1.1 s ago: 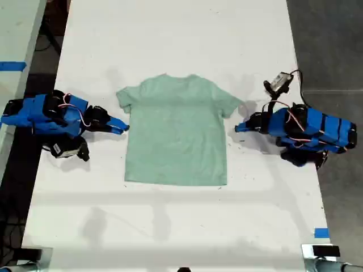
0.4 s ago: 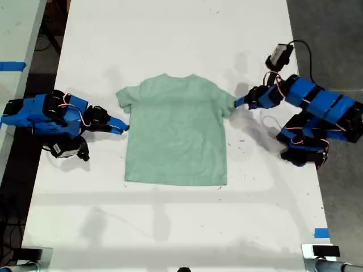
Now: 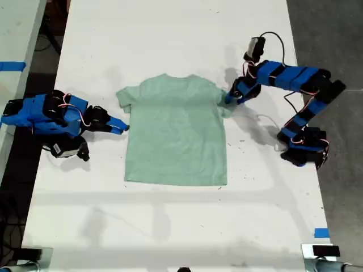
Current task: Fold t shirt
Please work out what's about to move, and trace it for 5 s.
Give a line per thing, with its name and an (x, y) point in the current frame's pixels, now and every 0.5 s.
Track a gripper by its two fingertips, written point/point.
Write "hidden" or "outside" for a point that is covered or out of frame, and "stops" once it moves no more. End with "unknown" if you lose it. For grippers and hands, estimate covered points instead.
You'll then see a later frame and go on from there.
robot's left gripper: (124, 133)/(127, 131) (124, 133)/(127, 131) (124, 133)/(127, 131) (124, 133)/(127, 131) (124, 133)/(127, 131) (124, 133)/(127, 131) (124, 133)/(127, 131) (124, 133)/(127, 131) (124, 133)/(127, 131) (124, 133)/(127, 131) (126, 123)/(128, 120)
robot's right gripper: (237, 99)/(245, 101) (196, 97)/(197, 97) (221, 99)/(222, 99) (238, 131)/(238, 131) stops

